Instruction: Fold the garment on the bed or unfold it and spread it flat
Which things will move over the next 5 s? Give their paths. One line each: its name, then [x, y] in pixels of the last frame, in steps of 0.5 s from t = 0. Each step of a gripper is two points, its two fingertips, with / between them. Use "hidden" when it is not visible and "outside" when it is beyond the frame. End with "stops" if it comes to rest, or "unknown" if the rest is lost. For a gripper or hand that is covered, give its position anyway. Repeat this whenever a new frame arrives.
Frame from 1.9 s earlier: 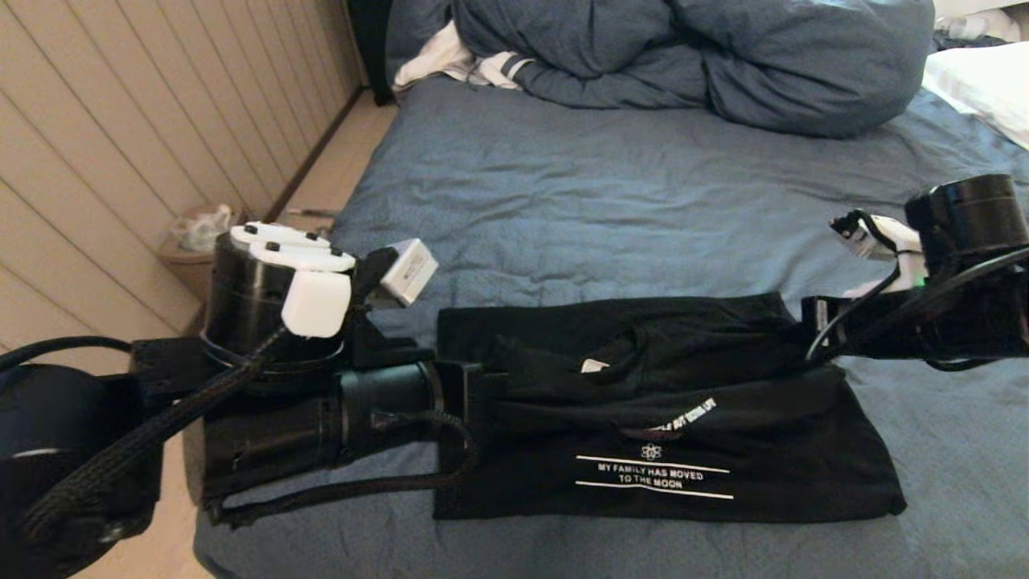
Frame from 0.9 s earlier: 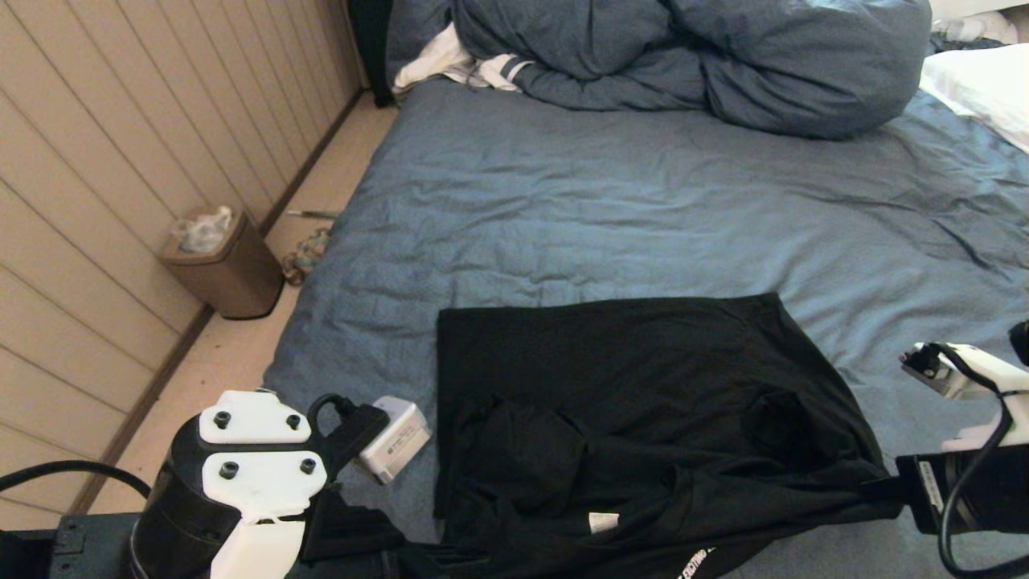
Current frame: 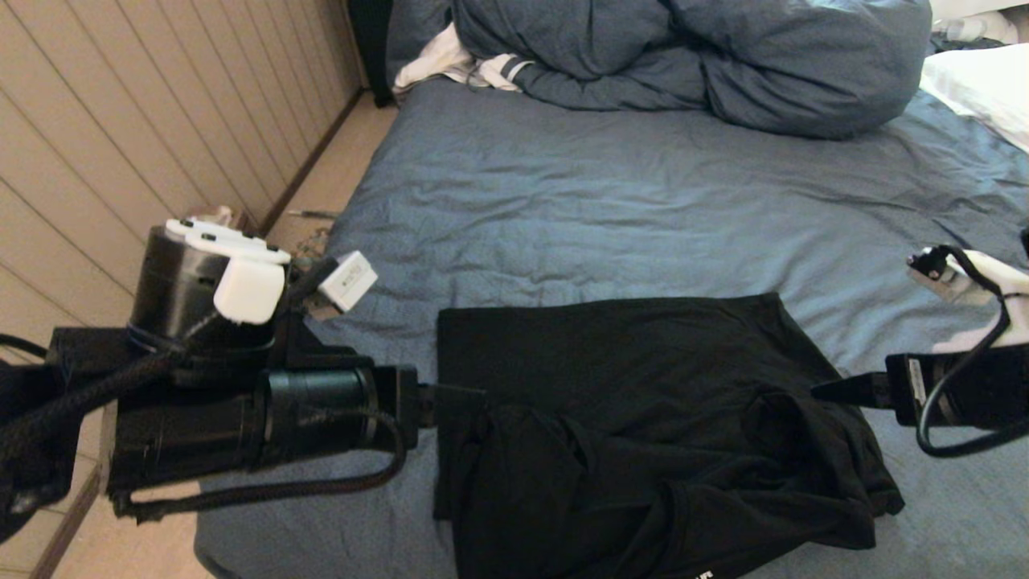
black T-shirt: [648, 444] [648, 444] [648, 444] [648, 444] [648, 444] [648, 444] [648, 444] [638, 424] [622, 394] [613, 376] [614, 389]
robot's left gripper: [420, 397]/[486, 398] [394, 357]/[462, 367] [423, 304]/[450, 304] [425, 304]/[455, 303] [415, 312]/[464, 310] [426, 317]/[461, 316] [447, 313]/[448, 313] [442, 256]/[443, 256] [421, 195]/[422, 195] [398, 170]/[399, 170] [405, 196]/[405, 196]
robot's right gripper: [808, 392]/[879, 392] [782, 319]/[858, 327] [802, 314]/[820, 316] [777, 303]/[813, 308] [751, 304]/[806, 311] [743, 312]/[786, 318] [756, 309]/[759, 310] [759, 267]/[761, 268] [760, 212]/[763, 213] [743, 182]/[745, 182] [723, 203]/[726, 203]

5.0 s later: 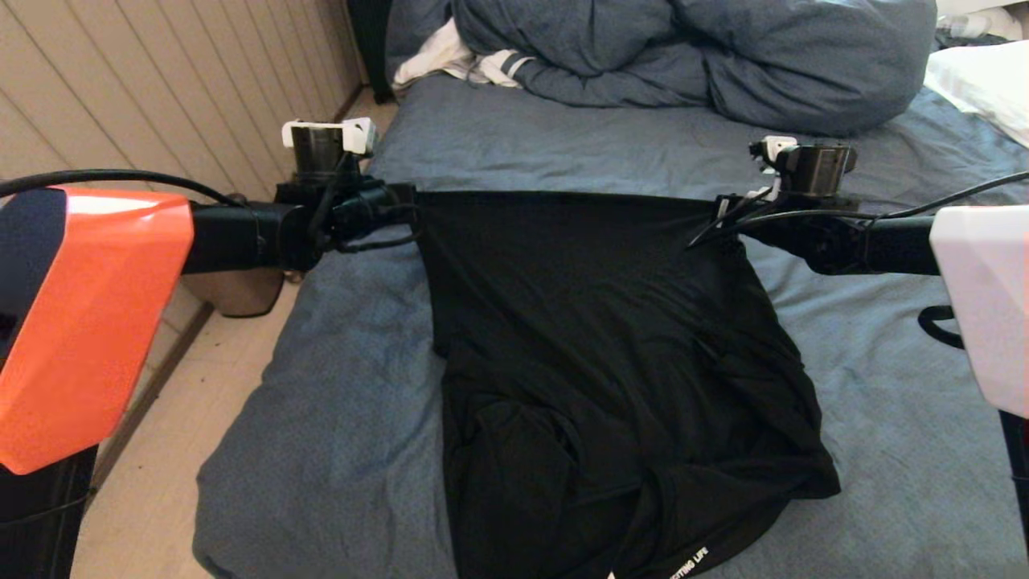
robot's left gripper: [405, 196]/[405, 196] [412, 213]/[413, 213] [411, 216]/[412, 216] [410, 218]/[411, 218] [410, 219]/[410, 219] [409, 215]/[410, 215] [409, 213]/[409, 213] [405, 216]/[409, 216] [388, 206]/[427, 205] [374, 189]/[429, 188] [342, 214]/[396, 208]
robot's right gripper: [723, 203]/[726, 203] [716, 215]/[718, 215] [716, 221]/[718, 221] [715, 221]/[718, 221] [717, 225]/[720, 225] [719, 221]/[721, 222] [719, 221]/[722, 221] [723, 220]/[731, 221] [711, 209]/[752, 210] [720, 195]/[775, 197] [759, 195]/[798, 201]

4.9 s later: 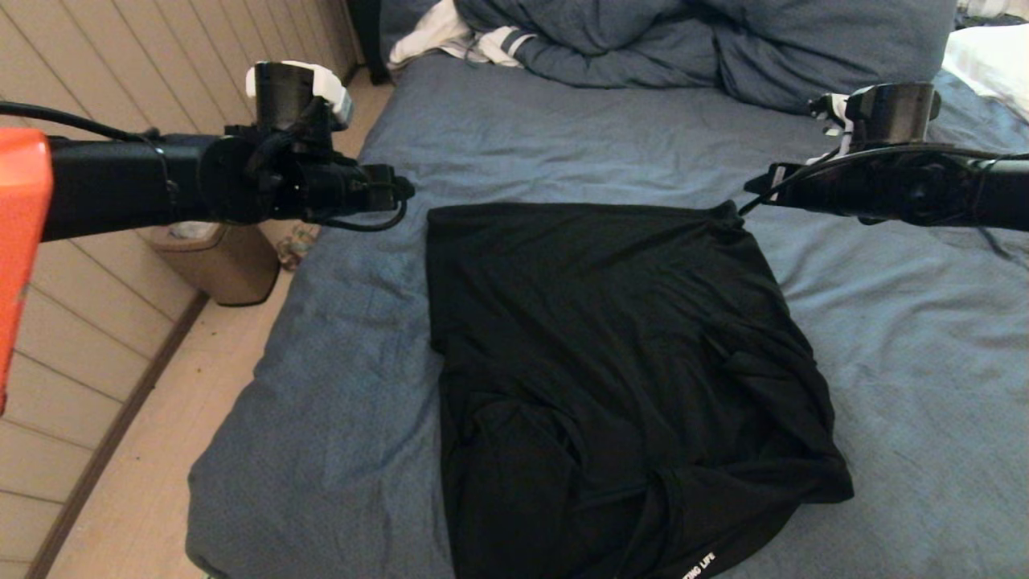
black T-shirt: [622, 397] [622, 397] [622, 397] [622, 397] [622, 397] [622, 397] [622, 397] [621, 398] [617, 399] [607, 404] [597, 409]
robot's left gripper: [347, 194]/[410, 190] [371, 280]/[379, 278] [455, 357]/[456, 357] [550, 380]/[551, 380] [541, 437]/[598, 453] [526, 445]/[607, 469] [547, 457]/[574, 465] [535, 450]/[536, 450] [403, 412]/[405, 413] [316, 454]/[318, 454] [269, 508]/[271, 508]
robot's right gripper: [744, 184]/[792, 189] [786, 245]/[789, 245] [760, 284]/[763, 284] [742, 257]/[744, 257] [742, 260]/[744, 260] [739, 265]/[741, 265] stops

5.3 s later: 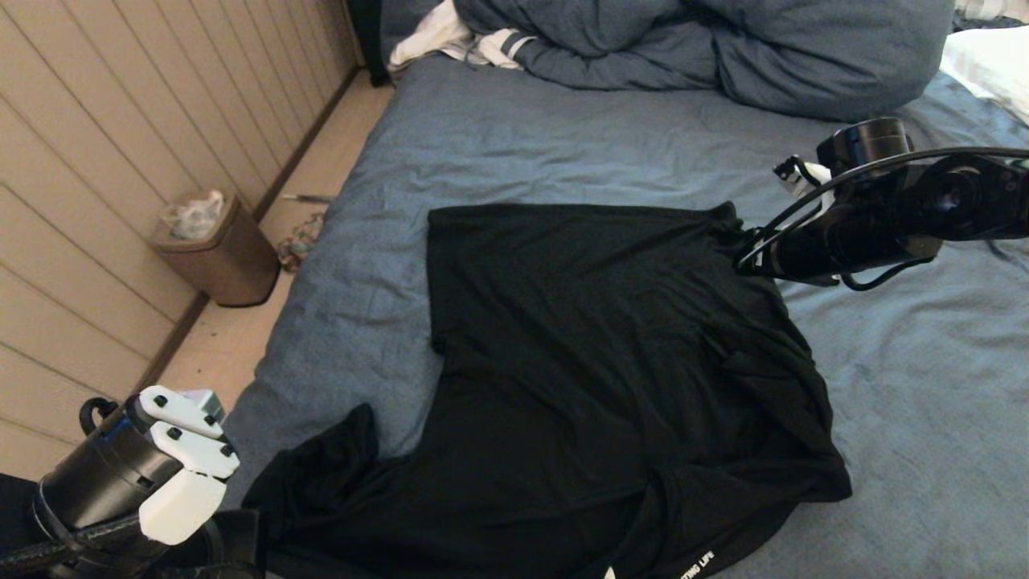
robot's left gripper: [250, 529]/[251, 529] [245, 550]/[246, 549] [223, 577]/[225, 577] outside/[251, 577] [228, 547]/[320, 534] [355, 537]/[359, 537] [317, 521]/[319, 521] [288, 478]/[290, 478] [221, 441]/[223, 440] [206, 445]/[208, 445] [258, 396]/[259, 396]
robot's right gripper: [736, 270]/[738, 270] [740, 270]/[742, 270] [738, 271]/[740, 272] [737, 273]/[739, 274] [736, 275]/[738, 275] [740, 273]/[742, 273] [743, 273]/[745, 274] [742, 274]/[744, 274] [741, 275]/[743, 276] [740, 277]/[742, 278] [708, 312]/[710, 312]

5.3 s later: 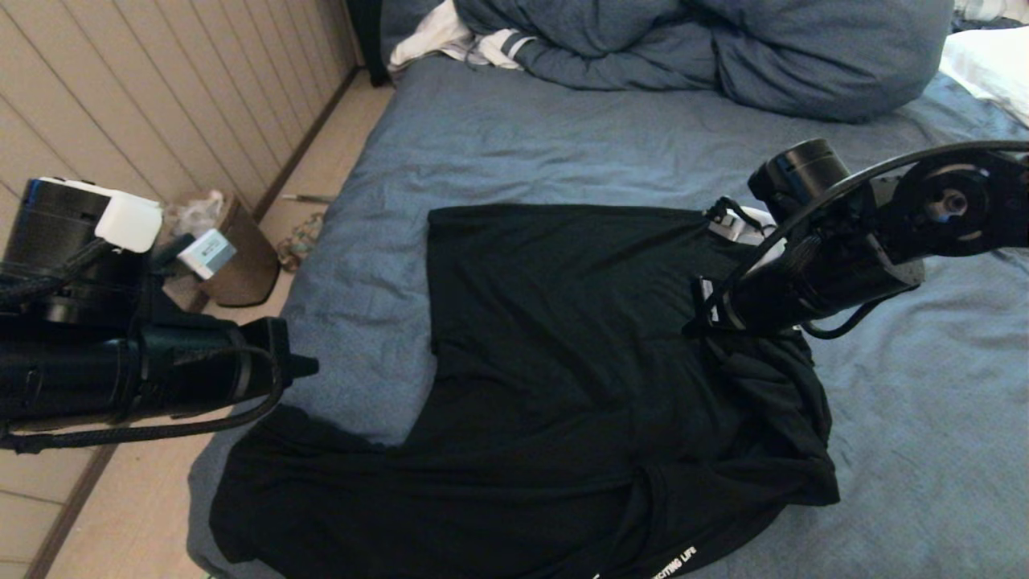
black T-shirt: [579, 412] [579, 412] [579, 412] [579, 412] [579, 412] [580, 412] [585, 416] [598, 424] [605, 427] stops
robot's left gripper: [311, 366]/[312, 366] [351, 386]/[352, 385] [352, 393]/[353, 393] [350, 398]/[351, 398] stops
robot's right gripper: [684, 332]/[686, 333] [661, 402]/[664, 402] [666, 454]/[680, 447] [634, 498]/[689, 465] [638, 499]/[674, 477] [679, 505]/[682, 503] [773, 569]/[775, 567] outside outside outside [876, 432]/[882, 430]

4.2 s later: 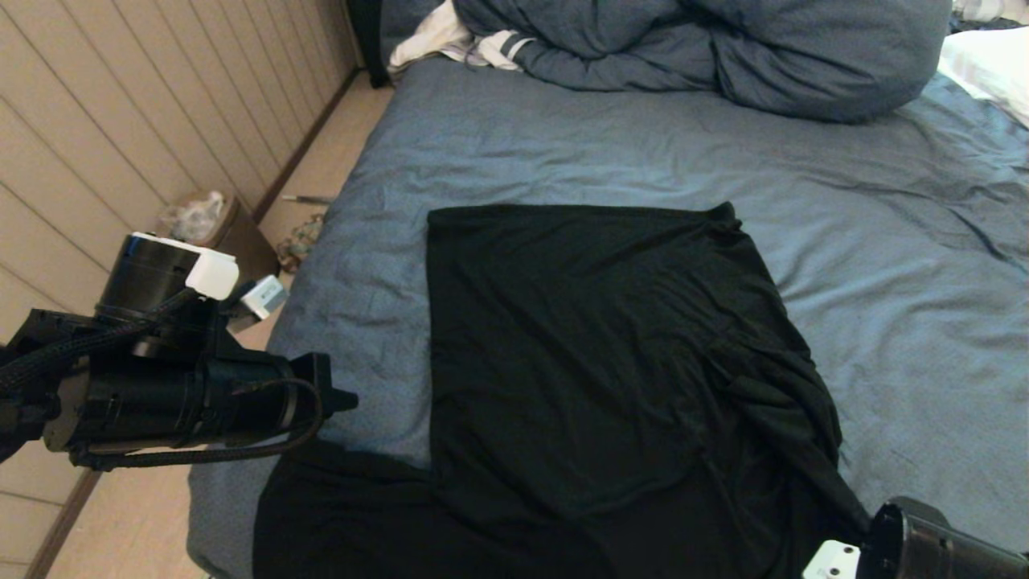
black T-shirt: [606, 428] [606, 428] [606, 428] [606, 428] [606, 428] [606, 428] [606, 428] [610, 428] [622, 428] [628, 431] [630, 435]
robot's left gripper: [352, 401]/[353, 401] [351, 402]/[353, 402] [351, 402]/[352, 402] [354, 408]/[355, 408] [361, 416]/[363, 415] [369, 422]/[371, 421] [370, 425]/[371, 425] [373, 427]/[374, 427] [387, 445]/[388, 445] stops
robot's right gripper: outside outside/[871, 543] [908, 380]/[911, 379] [806, 362]/[809, 362] [722, 395]/[765, 376] [713, 405]/[755, 386] [751, 394]/[753, 393] [831, 380]/[834, 379] [959, 436]/[963, 436] outside outside

